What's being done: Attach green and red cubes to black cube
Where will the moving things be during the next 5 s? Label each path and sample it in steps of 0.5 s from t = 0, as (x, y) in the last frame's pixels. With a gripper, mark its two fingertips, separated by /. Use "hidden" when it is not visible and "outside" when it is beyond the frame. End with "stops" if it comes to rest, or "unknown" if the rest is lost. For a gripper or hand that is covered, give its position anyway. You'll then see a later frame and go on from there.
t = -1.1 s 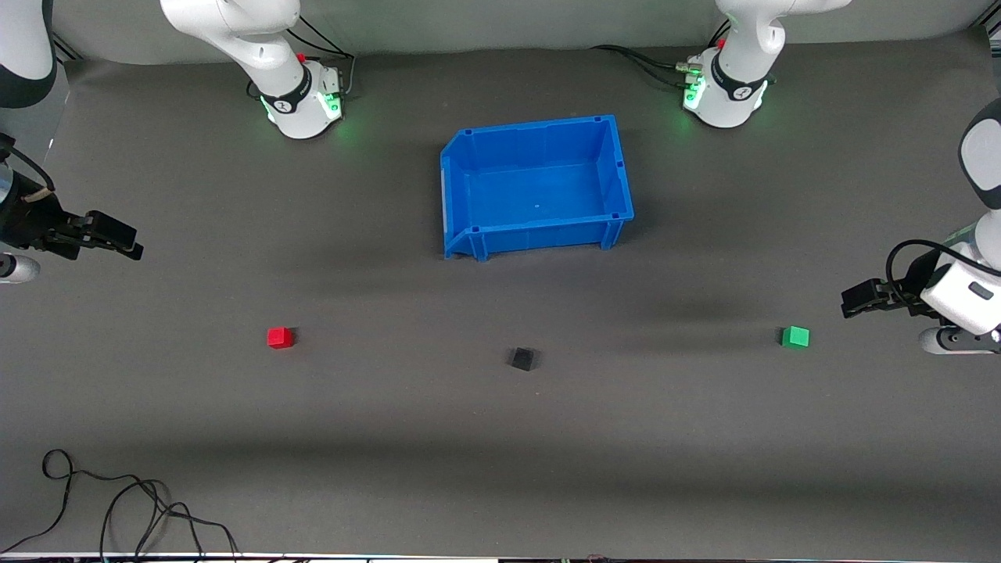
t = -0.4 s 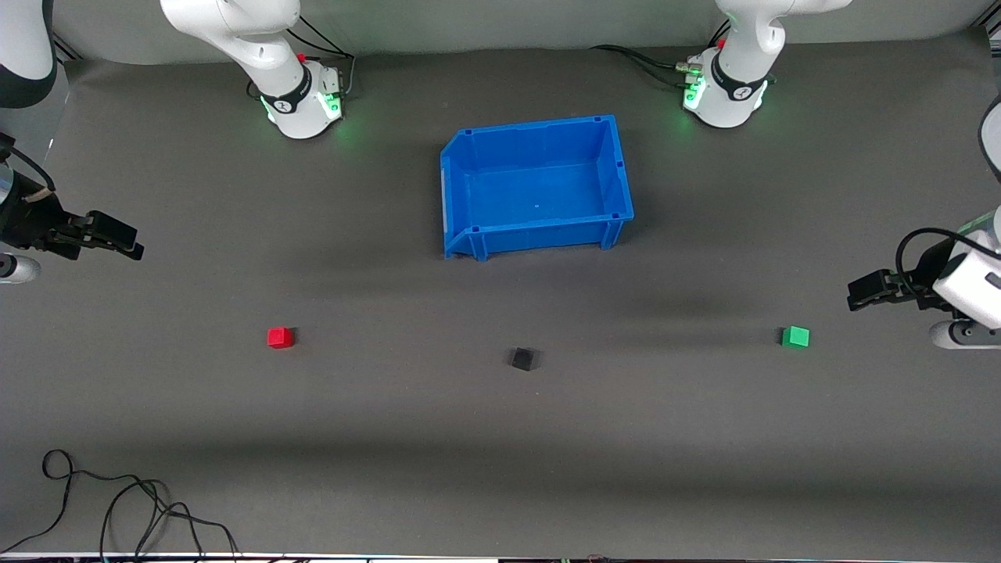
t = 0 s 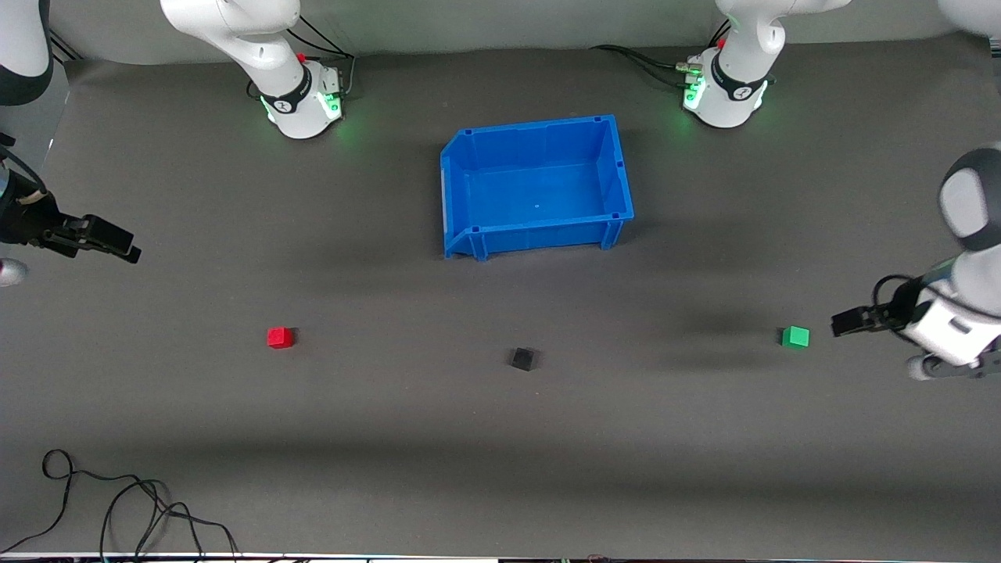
red cube: (280, 338) (280, 338) (280, 338) (280, 338) (280, 338) (279, 337) (279, 336) (315, 345) (374, 359) (432, 361) (478, 357)
green cube: (796, 336) (796, 336) (796, 336) (796, 336) (796, 336) (792, 341) (786, 348) (745, 358) (682, 370) (622, 367) (568, 362)
robot's left gripper: (834, 332)/(888, 326) (780, 344)/(824, 346) (770, 336)/(806, 343) (781, 338)/(817, 346) (789, 340)/(814, 345) (791, 343)/(810, 347) (792, 352)/(811, 352) (746, 377)/(761, 367) (683, 385)/(687, 366) (613, 365)/(613, 346) (566, 371)/(568, 352)
robot's right gripper: (79, 251)/(135, 258) (117, 242)/(134, 286) (166, 266)/(168, 316) (223, 294)/(224, 338) (257, 308)/(259, 347) (272, 313)/(273, 350) (277, 324)/(277, 344) (294, 343)/(295, 360) (370, 353)/(369, 371) (439, 357)/(437, 376) (480, 353)/(475, 370)

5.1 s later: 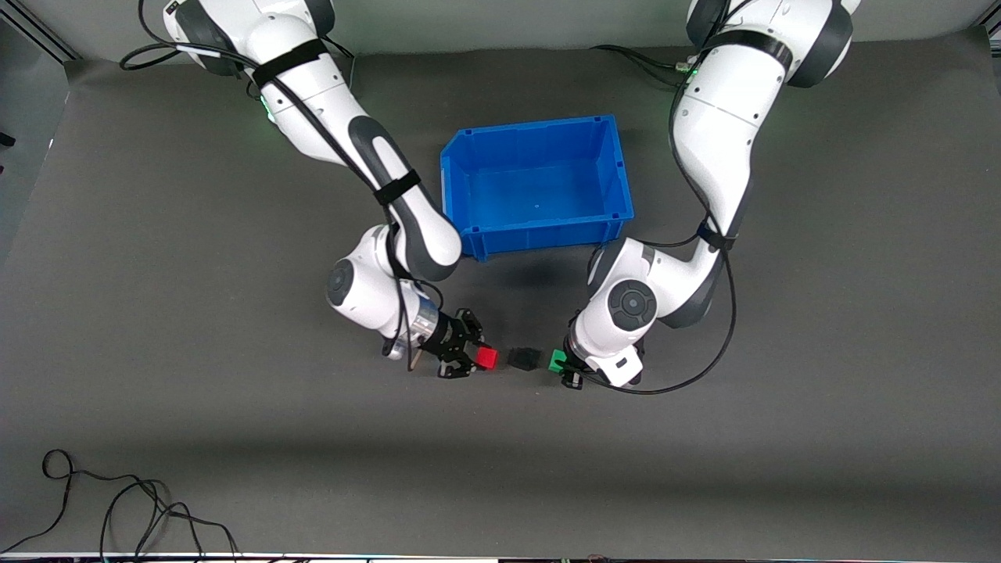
red cube: (486, 357) (500, 353) (504, 350) (508, 350) (509, 355) stops
robot's left gripper: (562, 373)/(564, 355) (553, 379)/(555, 361) (543, 372)/(545, 354) (543, 378)/(548, 350) (565, 408)/(569, 366) (674, 419)/(686, 374) (784, 405)/(811, 369) (850, 367)/(895, 350) (817, 350)/(874, 346) (832, 307)/(895, 308) (846, 269)/(911, 272)
robot's right gripper: (486, 351)/(481, 368) (499, 348)/(492, 364) (505, 344)/(498, 360) (510, 340)/(505, 357) (518, 335)/(509, 365) (513, 337)/(501, 377) (454, 337)/(459, 380) (357, 304)/(383, 344) (208, 275)/(253, 303) (75, 259)/(136, 268) (48, 264)/(112, 263)

